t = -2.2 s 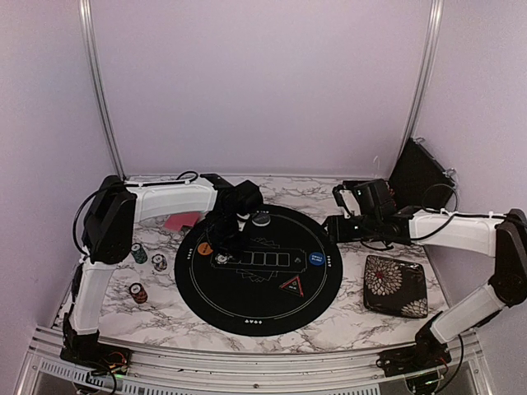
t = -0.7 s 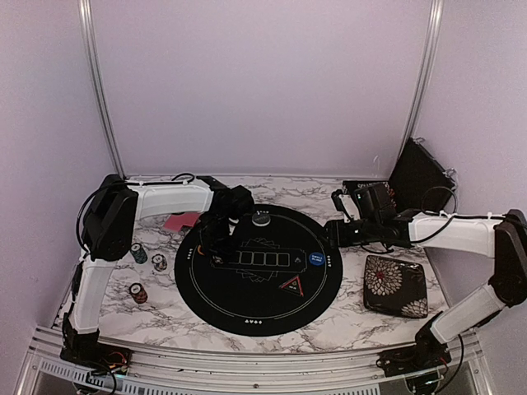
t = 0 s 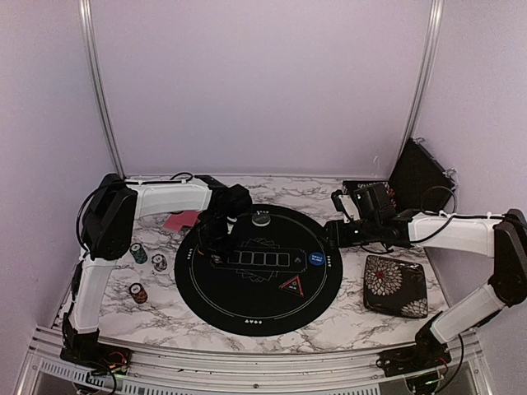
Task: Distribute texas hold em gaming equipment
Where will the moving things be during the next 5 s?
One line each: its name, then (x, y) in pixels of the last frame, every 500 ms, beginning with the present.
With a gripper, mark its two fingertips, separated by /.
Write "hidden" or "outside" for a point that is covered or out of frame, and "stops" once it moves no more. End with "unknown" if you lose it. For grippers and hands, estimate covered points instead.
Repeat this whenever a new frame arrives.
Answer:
left gripper: (210, 255)/(225, 258) (209, 254)/(224, 258) (209, 254)/(224, 257) (208, 254)/(225, 257) (207, 252)/(228, 256) (207, 233)/(232, 235) (192, 237)/(216, 236) (209, 259)/(232, 259) (209, 259)/(231, 260) (209, 258)/(229, 259) (210, 258)/(227, 259)
right gripper: (324, 230)/(332, 248) (324, 230)/(332, 248) (324, 230)/(332, 248) (324, 230)/(332, 248) (323, 230)/(331, 248) (312, 226)/(320, 243) (275, 229)/(282, 247) (281, 230)/(289, 248) (294, 229)/(302, 247) (301, 229)/(309, 247) (303, 228)/(310, 246)

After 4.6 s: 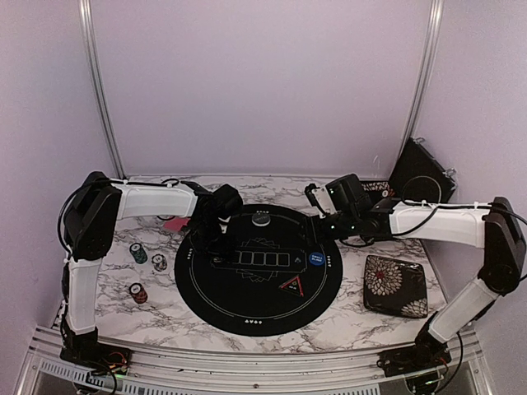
white and black poker chip stack: (217, 256) (217, 256) (217, 256) (219, 256) (226, 256) (235, 256) (243, 255) (247, 254) stops
left gripper: (209, 258)/(228, 259) (210, 258)/(226, 259) (211, 258)/(225, 259) (212, 258)/(226, 259) (219, 257)/(233, 259) (229, 255)/(243, 257) (236, 254)/(250, 257) (238, 253)/(258, 258) (237, 247)/(263, 252) (239, 222)/(263, 226) (198, 200)/(214, 198)
right gripper: (301, 229)/(309, 247) (303, 228)/(311, 246) (304, 227)/(312, 245) (305, 226)/(313, 243) (308, 227)/(316, 244) (313, 227)/(320, 244) (315, 226)/(323, 244) (316, 226)/(324, 244) (315, 227)/(323, 245) (311, 219)/(319, 237) (266, 225)/(272, 244)

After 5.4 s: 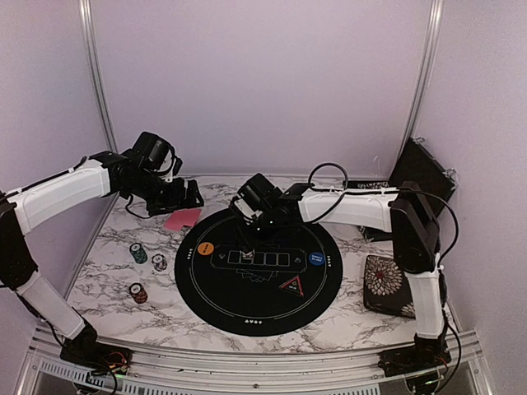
right gripper: (237, 238)/(246, 253) (236, 246)/(249, 258) (237, 247)/(249, 258) (237, 248)/(250, 258) (238, 249)/(250, 258) (238, 251)/(249, 259) (239, 251)/(249, 259) stops

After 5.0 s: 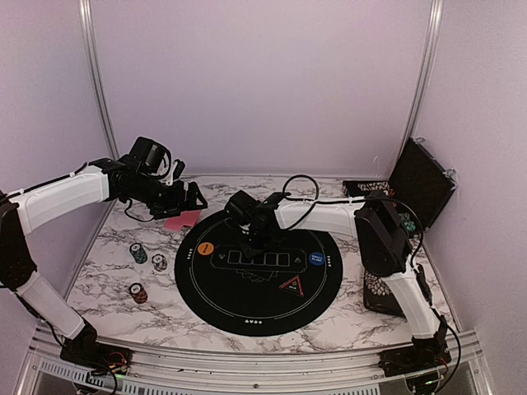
right gripper: (242, 250)/(252, 258) (251, 247)/(261, 255) (261, 245)/(270, 252) (270, 242)/(280, 249) (285, 240)/(295, 248) (299, 239)/(309, 246) (309, 239)/(319, 246) (313, 239)/(323, 246) (315, 238)/(325, 245) (314, 237)/(326, 244) (311, 234)/(326, 242)

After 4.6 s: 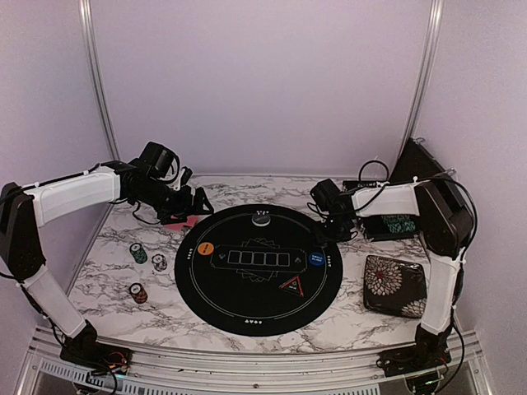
left gripper: (196, 216)/(213, 213) (194, 218)/(211, 214) (187, 222)/(206, 217) (162, 240)/(182, 234) (154, 253)/(174, 249) (152, 261)/(172, 258) stops
right gripper: (314, 236)/(327, 244) (310, 233)/(326, 241) (304, 226)/(321, 236) (294, 206)/(305, 220) (294, 208)/(304, 224) (296, 212)/(306, 229) stops

